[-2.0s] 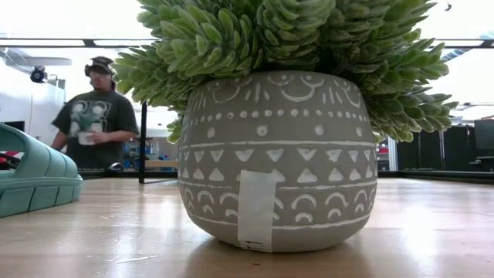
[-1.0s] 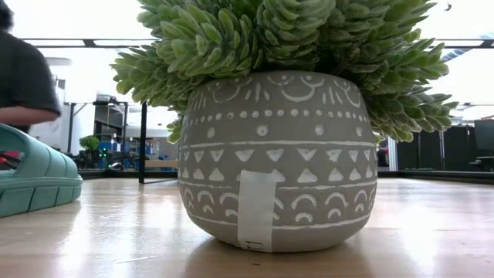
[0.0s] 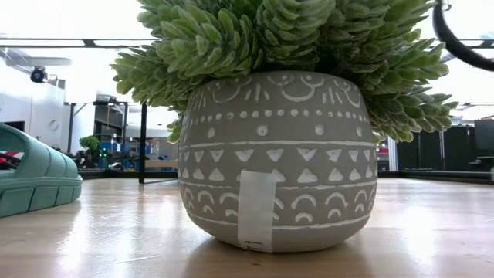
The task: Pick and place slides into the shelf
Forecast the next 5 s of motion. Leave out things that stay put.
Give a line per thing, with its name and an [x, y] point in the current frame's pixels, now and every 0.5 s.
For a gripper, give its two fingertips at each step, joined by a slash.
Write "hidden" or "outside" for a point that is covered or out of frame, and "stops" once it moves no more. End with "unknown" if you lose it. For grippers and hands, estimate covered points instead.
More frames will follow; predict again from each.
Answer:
beige slide sandal: hidden [480, 125] [461, 66] [409, 40] [386, 42] hidden hidden hidden hidden hidden hidden
black-framed wooden shelf: [243, 127] [243, 127] [243, 127] [232, 128] stops

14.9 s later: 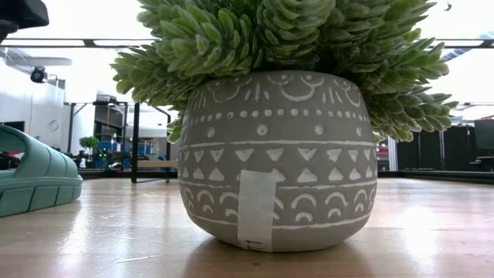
green slide sandal: [25, 171] [25, 172] [25, 170] [25, 134] [56, 62] [122, 27] [166, 31] hidden hidden hidden hidden
left gripper: outside [22, 154]/[0, 154] [8, 151]/[0, 151] [21, 111]/[11, 111] [62, 50]/[52, 50] [130, 22]/[122, 22] outside outside outside outside outside

